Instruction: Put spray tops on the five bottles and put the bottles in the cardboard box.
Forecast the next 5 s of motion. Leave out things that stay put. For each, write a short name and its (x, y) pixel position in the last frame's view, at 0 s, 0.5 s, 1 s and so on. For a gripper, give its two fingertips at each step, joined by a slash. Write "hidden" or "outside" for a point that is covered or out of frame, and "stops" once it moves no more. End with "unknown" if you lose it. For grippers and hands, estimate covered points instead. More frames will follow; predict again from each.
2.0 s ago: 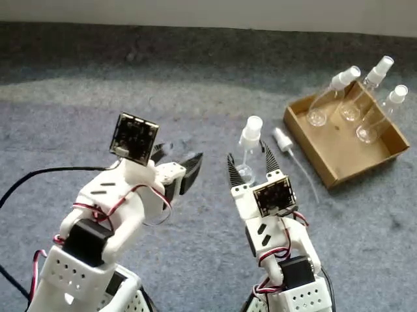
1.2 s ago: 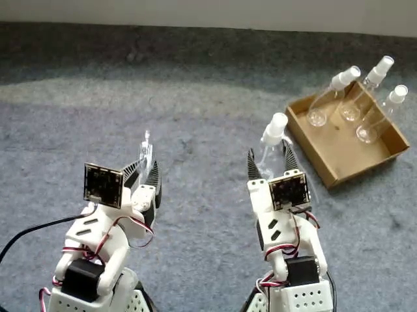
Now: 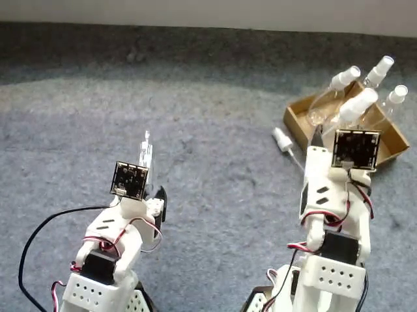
clear bottle with white spray top: (343, 122) (357, 111) (357, 114) (352, 117) (351, 111) (352, 111) (352, 111) (352, 111) (351, 122) (352, 122) (354, 121)
right gripper: (319, 124)/(356, 125) (334, 111)/(367, 114) (338, 112)/(369, 116) (334, 113)/(364, 117) (335, 108)/(363, 112) (335, 108)/(363, 112) (335, 107)/(364, 112) (335, 107)/(364, 112) (328, 127)/(364, 133) (326, 130)/(364, 136) (325, 134)/(366, 140)

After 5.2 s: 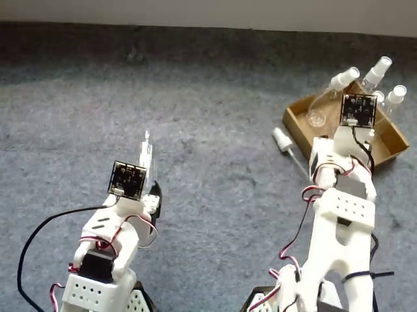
clear plastic bottle: (146, 165) (146, 165) (146, 165) (146, 165) (144, 165) (151, 164) (177, 156) (210, 151) (241, 145) (251, 138) hidden
left gripper: (149, 181)/(156, 181) (117, 170)/(124, 170) (111, 164)/(119, 164) (104, 164)/(111, 164) (104, 164)/(111, 164) (104, 164)/(111, 164) (104, 164)/(111, 164) (105, 164)/(113, 163) (108, 164)/(116, 163) (109, 164)/(118, 164) (98, 167)/(105, 166)
right gripper: (324, 136)/(366, 141) (268, 141)/(311, 138) (211, 147)/(251, 143) (154, 147)/(190, 143) (130, 154)/(162, 152) (137, 165)/(165, 162) (163, 159)/(190, 153) (194, 151)/(223, 142) (224, 145)/(255, 133) (242, 151)/(274, 136) (261, 175)/(294, 162)

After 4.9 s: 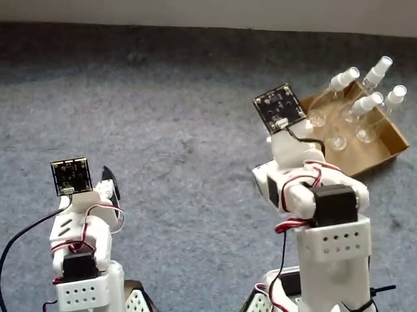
right gripper: (263, 171)/(296, 157) (257, 194)/(286, 180) (253, 215)/(278, 202) (255, 226)/(280, 215) (253, 220)/(279, 208) (249, 223)/(275, 210) (246, 225)/(273, 213) (247, 226)/(274, 214) (247, 223)/(277, 210) (248, 224)/(278, 213) (250, 225)/(278, 213)

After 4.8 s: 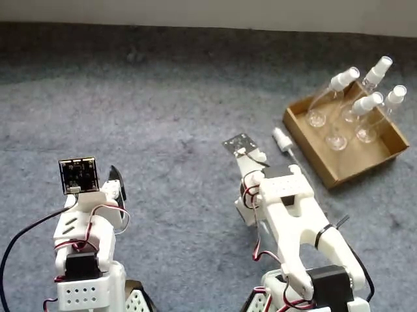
clear plastic bottle: (263, 216) (264, 217) (263, 218) (263, 217) (262, 215) (262, 214) (265, 207) (294, 187) hidden hidden hidden
left gripper: (105, 166)/(111, 165) (105, 166)/(111, 165) (105, 166)/(111, 165) (105, 166)/(111, 165) (105, 166)/(111, 165) (105, 166)/(111, 165) (114, 166)/(120, 165) (120, 167)/(126, 166) (150, 161)/(159, 163) (186, 154)/(199, 159) (223, 147)/(238, 155)
right gripper: (250, 224)/(278, 213) (250, 227)/(277, 215) (251, 229)/(276, 216) (250, 228)/(275, 215) (250, 225)/(275, 212) (250, 224)/(274, 211) (248, 214)/(275, 201) (275, 182)/(307, 174) (292, 178)/(326, 176) (306, 184)/(339, 185) (320, 189)/(352, 194)

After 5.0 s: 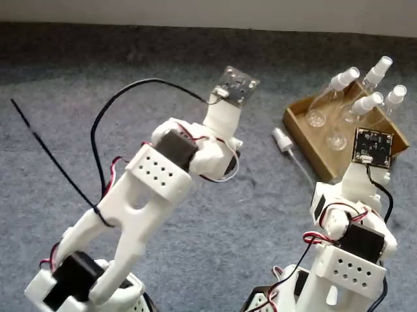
clear plastic bottle: hidden hidden hidden hidden hidden hidden hidden hidden (322, 196) (315, 194) (268, 177)
white spray top with tube: (292, 157) (292, 157) (292, 157) (292, 157) (290, 157) (272, 156) (244, 144) (211, 129) hidden (164, 152) (155, 162)
left gripper: (223, 147)/(238, 155) (242, 143)/(261, 148) (262, 139)/(284, 142) (267, 141)/(288, 145) (270, 144)/(285, 147) (268, 142)/(280, 144) (242, 127)/(253, 131) (210, 113)/(222, 117) (183, 101)/(195, 107) (172, 142)/(183, 152) (159, 157)/(170, 166)
right gripper: (320, 189)/(352, 194) (320, 190)/(353, 196) (321, 192)/(353, 197) (321, 192)/(353, 197) (321, 192)/(353, 197) (321, 192)/(353, 197) (312, 195)/(345, 198) (308, 192)/(341, 195) (305, 189)/(338, 191) (299, 187)/(332, 187) (256, 160)/(289, 159)

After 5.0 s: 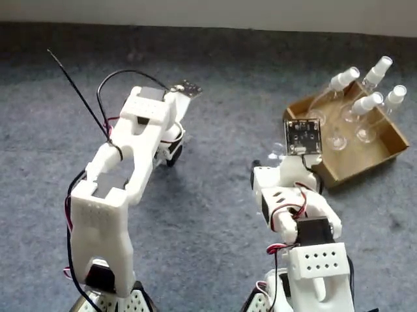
clear plastic bottle: (268, 177) (259, 172) (259, 172) (259, 172) (258, 170) (254, 162) (241, 155) (232, 152) (237, 152) (240, 159) (238, 162)
white spray top with tube: (155, 162) (150, 168) (153, 168) (149, 160) (144, 144) (133, 118) (141, 102) (156, 82) (185, 59) (234, 64) (246, 75)
left gripper: (159, 157)/(170, 166) (154, 161)/(164, 170) (150, 155)/(175, 168) (151, 149)/(167, 159) (150, 133)/(161, 141) (144, 101)/(156, 109) (150, 80)/(166, 87) (155, 54)/(179, 61) (175, 29)/(207, 36) (227, 35)/(257, 45) (240, 47)/(267, 58)
right gripper: (256, 160)/(289, 159) (247, 154)/(280, 153) (247, 154)/(280, 153) (247, 154)/(280, 153) (245, 151)/(277, 150) (240, 141)/(273, 138) (223, 138)/(253, 128) (210, 140)/(239, 123) (216, 139)/(246, 123) (220, 147)/(250, 133) (220, 152)/(250, 138)

